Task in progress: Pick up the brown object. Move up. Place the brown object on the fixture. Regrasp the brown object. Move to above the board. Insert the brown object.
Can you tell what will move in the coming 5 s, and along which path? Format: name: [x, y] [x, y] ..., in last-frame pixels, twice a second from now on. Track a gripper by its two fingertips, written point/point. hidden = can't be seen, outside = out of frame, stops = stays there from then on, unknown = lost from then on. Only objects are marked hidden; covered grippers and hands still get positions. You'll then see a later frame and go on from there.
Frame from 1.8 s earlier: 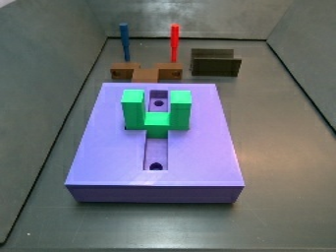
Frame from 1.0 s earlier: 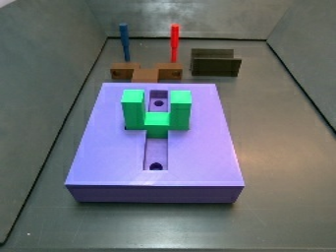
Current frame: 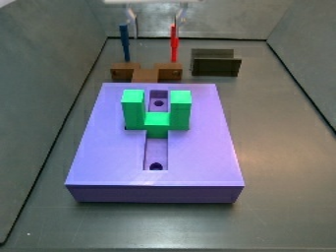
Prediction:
brown T-shaped block with two holes: [146, 73] [146, 73] [146, 73] [146, 73] [146, 73] [146, 73] [146, 73] [144, 71] [143, 70] [146, 68] [155, 55]
gripper: [175, 36]/[137, 37] [166, 57]/[129, 58] [163, 73]/[127, 74] [162, 77]/[127, 77] [164, 84]/[129, 84] [162, 88]/[127, 87] [152, 87]/[136, 87] [152, 85]/[137, 85] [151, 84]/[136, 84] [150, 74]/[134, 74] [155, 64]/[138, 64]

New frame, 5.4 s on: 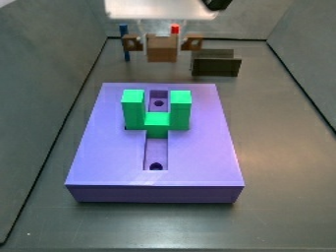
brown T-shaped block with two holes: [162, 46] [182, 34] [200, 23] [213, 16] [218, 21] [218, 31] [218, 40] [218, 43] [217, 44] [217, 48] [215, 51]
gripper: [172, 53]/[154, 53] [193, 34]/[174, 35] [212, 15]/[191, 15] [226, 11]/[205, 11] [231, 10]/[211, 11] [234, 23]/[216, 24] [230, 34]/[213, 35] [229, 37]/[212, 38] [229, 41]/[213, 42] [228, 46]/[212, 47] [226, 49]/[211, 50]

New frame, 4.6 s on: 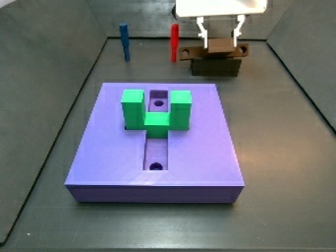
gripper: [227, 47]/[212, 48] [226, 49]/[211, 50] [227, 49]/[211, 50] [236, 49]/[202, 51] [243, 33]/[207, 36] [239, 27]/[203, 31] [232, 27]/[196, 30] [232, 26]/[196, 29] [238, 24]/[202, 25] [243, 34]/[209, 35] [238, 36]/[205, 35]

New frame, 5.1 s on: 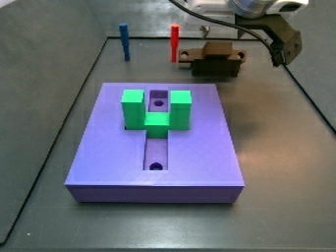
brown T-shaped block with two holes: [214, 53] [214, 53] [214, 53] [214, 53] [214, 53] [213, 53] [212, 53] [212, 52] [218, 22] hidden hidden
gripper: [237, 36]/[204, 35] [234, 43]/[202, 42] [234, 48]/[201, 48] [232, 49]/[200, 49] [231, 51]/[199, 50] [222, 50]/[208, 50] [222, 50]/[207, 51] [223, 51]/[208, 51] [230, 14]/[213, 14] outside outside

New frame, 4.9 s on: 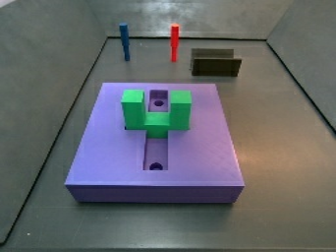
brown T-shaped block with two holes: hidden hidden [231, 0] [220, 0] [214, 1] [208, 2] [200, 3] [180, 17] [164, 36] [154, 62] [152, 85]
gripper: outside outside outside outside outside outside outside outside outside [156, 19]/[157, 9] [152, 58]/[154, 44]

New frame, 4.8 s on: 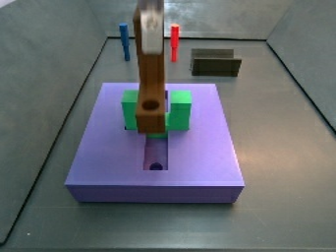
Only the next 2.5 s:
brown T-shaped block with two holes: [151, 78] [153, 96] [154, 109] [154, 113] [154, 117] [154, 120]
gripper: [152, 43]/[153, 30] [152, 73]/[154, 59] [158, 81]/[159, 67] [154, 94]/[156, 79] [158, 94]/[160, 80] [159, 94]/[161, 80]

